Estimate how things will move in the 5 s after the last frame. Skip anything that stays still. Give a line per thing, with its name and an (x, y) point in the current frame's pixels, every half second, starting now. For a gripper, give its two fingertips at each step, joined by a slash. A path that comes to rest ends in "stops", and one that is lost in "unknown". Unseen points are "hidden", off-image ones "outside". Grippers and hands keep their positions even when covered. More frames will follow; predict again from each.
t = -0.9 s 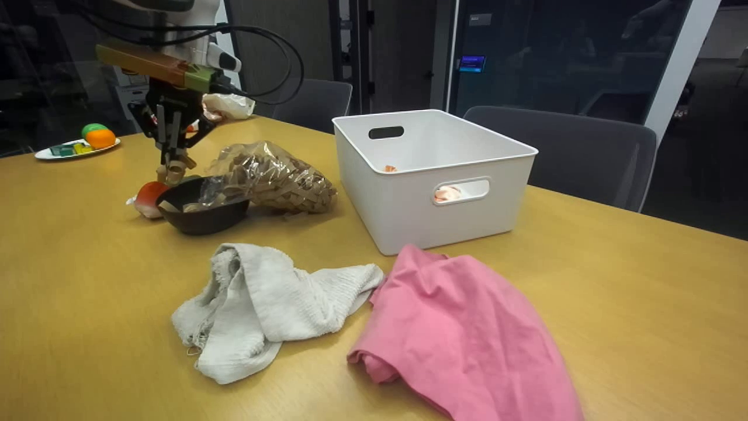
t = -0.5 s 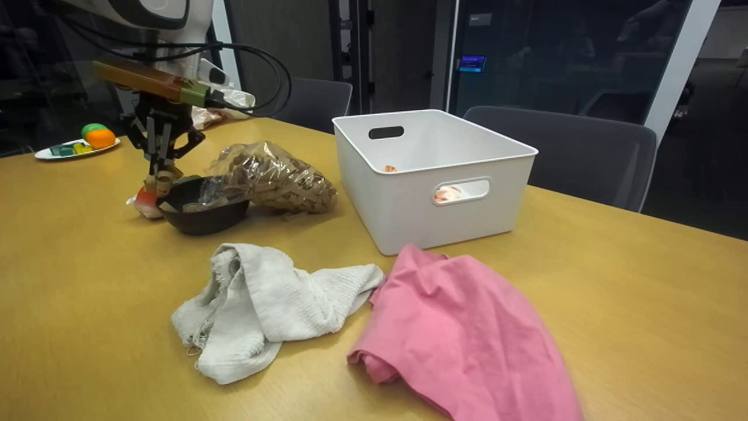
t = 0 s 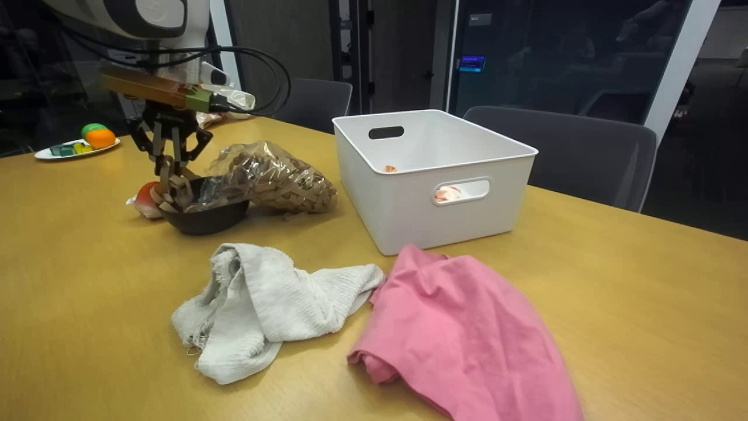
clear plastic bag of rubber bands: (271, 179) (271, 179) (271, 179) (271, 179) (272, 180) (275, 180) (276, 178) (278, 176) (280, 173) (289, 166) (302, 159)
gripper: (177, 177)/(161, 175) (208, 168)/(165, 164) (235, 134)/(188, 138) (260, 132)/(219, 152) (269, 140)/(232, 165) (265, 152)/(249, 163) (266, 154)/(264, 156) (276, 142)/(274, 144) (287, 126)/(285, 128) (299, 111)/(297, 114) (319, 99)/(318, 101)

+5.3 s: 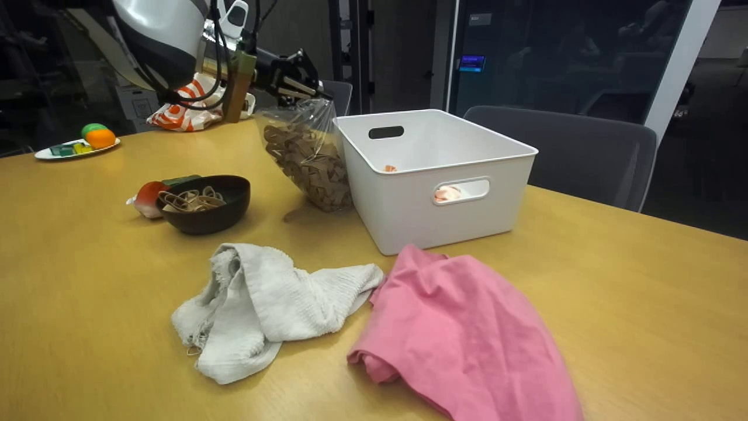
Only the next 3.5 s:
clear plastic bag of rubber bands: (310, 154) (313, 153) (318, 153) (325, 153) (322, 152) (308, 153) (288, 172) (281, 181)
gripper: (331, 96)/(330, 98) (342, 98)/(341, 101) (351, 97)/(350, 100) (359, 97)/(358, 101) (360, 77)/(352, 102) (344, 66)/(319, 93) (308, 76)/(272, 91) (282, 60)/(241, 73)

